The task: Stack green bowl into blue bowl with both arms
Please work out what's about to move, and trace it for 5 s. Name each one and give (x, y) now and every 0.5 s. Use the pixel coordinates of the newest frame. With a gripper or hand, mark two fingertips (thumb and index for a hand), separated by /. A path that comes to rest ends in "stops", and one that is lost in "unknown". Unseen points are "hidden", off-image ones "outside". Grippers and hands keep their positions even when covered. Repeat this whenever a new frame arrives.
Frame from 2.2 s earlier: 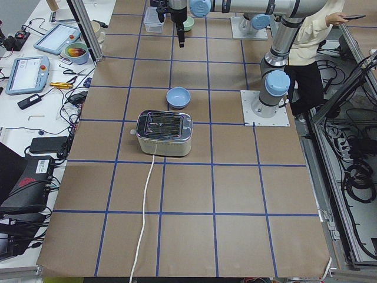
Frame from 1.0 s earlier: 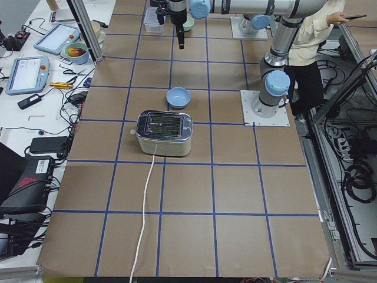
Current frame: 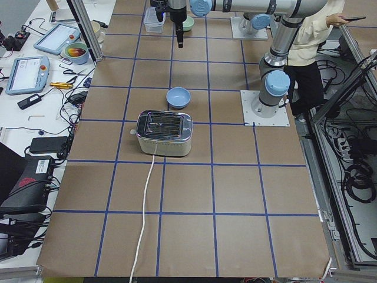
blue bowl: (178, 98) (178, 98) (178, 98) (178, 98) (178, 98) (178, 98) (178, 98) (178, 98) (176, 96) (169, 88) (165, 78)
robot's left gripper: (181, 48)/(180, 37) (181, 51)/(180, 40) (179, 60)/(178, 49) (175, 76)/(173, 64) (174, 82)/(172, 71) (176, 94)/(174, 82) (177, 103)/(176, 91) (178, 108)/(176, 97) (177, 108)/(177, 103) (172, 103)/(172, 103) (165, 81)/(165, 81)

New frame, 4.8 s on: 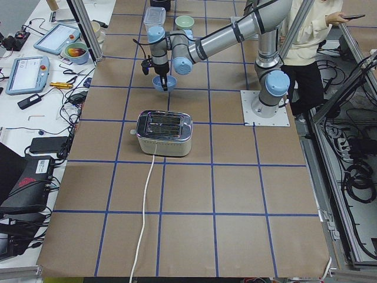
blue bowl: (164, 83) (168, 69) (171, 55) stops
robot's left gripper: (166, 91)/(166, 90) (168, 67)/(168, 67) (173, 60)/(173, 60) (175, 61)/(175, 60) (174, 62)/(172, 56) (167, 65)/(167, 54) (165, 71)/(165, 60) (165, 74)/(165, 63) stops
robot's right gripper: outside outside outside outside outside outside (176, 16)/(177, 7) (177, 27)/(179, 18) (181, 31)/(183, 21) (183, 29)/(184, 24) (183, 26)/(183, 25)

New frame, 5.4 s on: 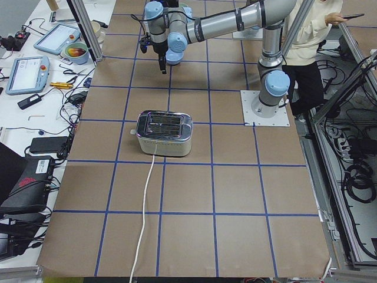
green bowl: (180, 12) hidden hidden hidden hidden hidden (173, 53) stops
person's hand: (343, 15)/(348, 20) (343, 14)/(348, 20) (343, 14)/(348, 20) (343, 14)/(348, 20) (343, 14)/(348, 20) (343, 15)/(348, 20) (343, 15)/(348, 20) (343, 16)/(348, 22) (343, 18)/(347, 24) (335, 60)/(337, 68) outside
robot's left gripper: (165, 74)/(165, 63) (165, 74)/(165, 63) (166, 74)/(166, 63) (165, 73)/(165, 62) (165, 73)/(165, 62) (165, 73)/(165, 62) (165, 73)/(165, 62) (165, 73)/(165, 62) (165, 71)/(165, 60) (177, 62)/(177, 51) (188, 51)/(189, 40)
robot's right gripper: (178, 16)/(178, 16) (170, 9)/(171, 9) (168, 27)/(169, 27) (169, 43)/(170, 42) (170, 49)/(170, 49) (171, 54)/(171, 53) (171, 57)/(172, 52) (169, 46)/(171, 36) (168, 18)/(169, 8) outside outside

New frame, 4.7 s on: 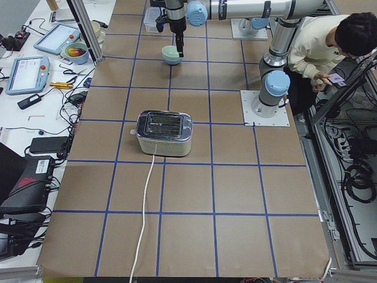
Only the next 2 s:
robot's left gripper: (182, 58)/(182, 47) (187, 49)/(188, 37) (181, 49)/(182, 37) stops

